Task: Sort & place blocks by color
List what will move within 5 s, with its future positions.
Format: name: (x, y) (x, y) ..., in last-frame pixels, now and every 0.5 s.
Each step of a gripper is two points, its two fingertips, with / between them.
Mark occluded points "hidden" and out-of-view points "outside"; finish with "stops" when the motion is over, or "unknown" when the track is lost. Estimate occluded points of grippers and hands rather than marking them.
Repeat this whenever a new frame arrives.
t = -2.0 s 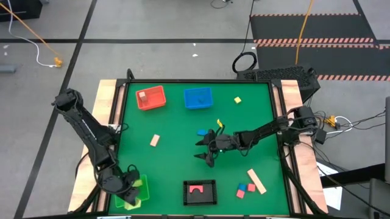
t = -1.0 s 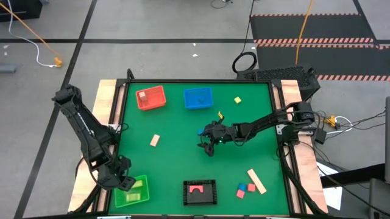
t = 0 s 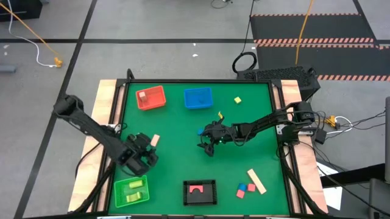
short tan block: (155, 141) (155, 141) (155, 141) (157, 140) (159, 131) (152, 106) (148, 99) stops
robot's left gripper: (149, 143)/(156, 149) (150, 138)/(157, 143) (150, 138)/(158, 142) (153, 139)/(157, 142) (159, 130)/(163, 132) (151, 103)/(155, 104) (142, 95)/(147, 95) (140, 94)/(147, 94) (169, 105)/(175, 108) (175, 130)/(178, 136) (173, 135)/(176, 141)
robot's right gripper: (196, 144)/(200, 135) (195, 144)/(199, 135) (195, 144)/(199, 135) (196, 144)/(199, 135) (195, 144)/(198, 135) (192, 142)/(194, 133) (191, 142)/(194, 133) (191, 142)/(194, 133) (203, 134)/(207, 124) (205, 133)/(209, 124) (205, 136)/(208, 126)

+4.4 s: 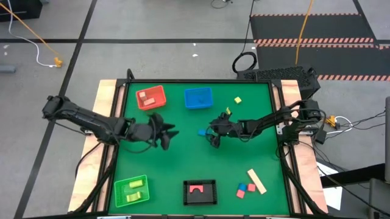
oblong blue block: (203, 133) (203, 133) (203, 133) (203, 133) (203, 133) (203, 122) (204, 108) (202, 104) (199, 101) stops
robot's left gripper: (175, 126)/(179, 132) (173, 134)/(176, 140) (173, 136)/(176, 143) stops
robot's right gripper: (204, 133)/(209, 123) (205, 136)/(208, 126) (203, 137)/(206, 127) (201, 138)/(205, 128) (203, 136)/(207, 127) (204, 133)/(206, 130) (204, 111)/(206, 108) (201, 98)/(203, 96) (198, 99)/(202, 94) (212, 94)/(219, 89) (232, 96)/(240, 93)

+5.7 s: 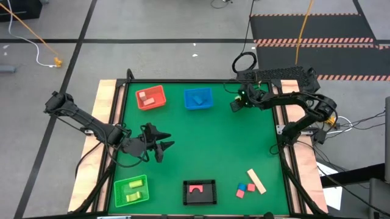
yellow-green cube: (238, 99) (230, 99) (214, 107) (207, 125) (202, 134) (197, 135) (192, 135) (192, 140) (188, 157) (166, 191) (132, 185)
robot's left gripper: (171, 135)/(175, 142) (171, 135)/(175, 141) (183, 134)/(188, 140) (193, 131)/(196, 135) (195, 131)/(198, 135) (194, 133)/(197, 137) (194, 137)/(195, 138) (194, 139)/(195, 140) (192, 161)/(192, 162) (167, 197)/(168, 198) (143, 184)/(144, 185)
robot's right gripper: (235, 102)/(239, 100) (234, 101)/(237, 100) (212, 108)/(214, 104) (207, 127)/(208, 122) (203, 137)/(204, 132) (193, 137)/(194, 132) (193, 137)/(194, 132) (196, 143)/(198, 136) (206, 158)/(208, 147) (229, 180)/(230, 172) (245, 173)/(249, 166)

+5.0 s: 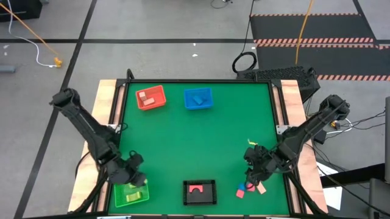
yellow-green cube: (132, 185) (130, 187) (128, 190) stops
long tan block: (257, 181) (257, 181) (257, 181) (257, 181) (257, 181) (257, 181) (257, 181) (250, 166) (230, 151) (213, 138) (203, 131)
robot's left gripper: (143, 184)/(144, 185) (116, 187)/(119, 188) (135, 183)/(138, 185) (153, 168)/(154, 170) (153, 167)/(155, 170) (153, 166)/(155, 169) (154, 166)/(155, 169) (157, 160)/(158, 163) (170, 149)/(171, 153) (180, 142)/(182, 146) (190, 129)/(194, 134)
robot's right gripper: (245, 173)/(249, 166) (251, 174)/(254, 167) (255, 181)/(258, 174) (255, 185)/(261, 180) (260, 192)/(266, 184) (258, 188)/(265, 181) (258, 179)/(264, 175) (258, 175)/(261, 172) (234, 155)/(236, 152) (212, 138)/(213, 134) (206, 130)/(208, 125)

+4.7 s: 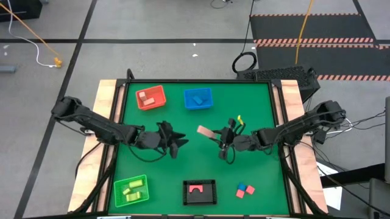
long tan block: (208, 133) (200, 129) (194, 127) (194, 128) (193, 125) (161, 105) (148, 101) hidden (153, 97) (156, 98) (157, 98)
robot's left gripper: (186, 136)/(188, 141) (192, 125)/(196, 129) (192, 121)/(195, 123) (193, 123)/(194, 124) (191, 120)/(193, 122) (163, 101)/(165, 102) (144, 96)/(147, 96) (146, 94)/(149, 95) (146, 88)/(153, 90) (163, 97)/(170, 99) (173, 107)/(178, 112)
robot's right gripper: (210, 136)/(211, 131) (204, 128)/(206, 124) (200, 130)/(202, 126) (199, 134)/(202, 128) (210, 143)/(213, 133) (228, 161)/(232, 154) (232, 171)/(235, 163) (235, 179)/(238, 172) (240, 186)/(243, 179) (246, 190)/(248, 182) (248, 195)/(249, 186)

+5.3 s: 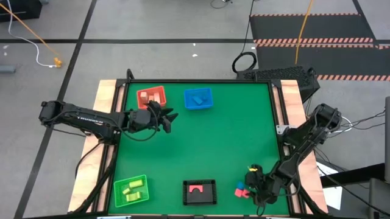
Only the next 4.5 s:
red cube: (246, 193) (241, 167) (241, 167) (241, 167) (240, 164) (225, 161) (208, 164) (205, 167) stops
blue cube: (240, 186) (231, 176) (231, 176) (231, 176) (231, 176) (231, 176) (231, 176) hidden hidden (233, 179)
robot's left gripper: (174, 109)/(178, 114) (174, 110)/(178, 114) (174, 110)/(178, 115) (174, 110)/(178, 115) (175, 120)/(179, 126) (185, 140)/(186, 149) (197, 144)/(198, 153) (200, 156)/(199, 163) (202, 163)/(199, 172) (204, 165)/(202, 174)
robot's right gripper: (246, 190)/(246, 180) (241, 168)/(245, 158) (240, 169)/(243, 159) (238, 170)/(243, 159) (239, 165)/(240, 161) (223, 162)/(224, 158) (208, 167)/(207, 161) (207, 174)/(206, 169) (205, 169)/(204, 164) (205, 171)/(204, 166)

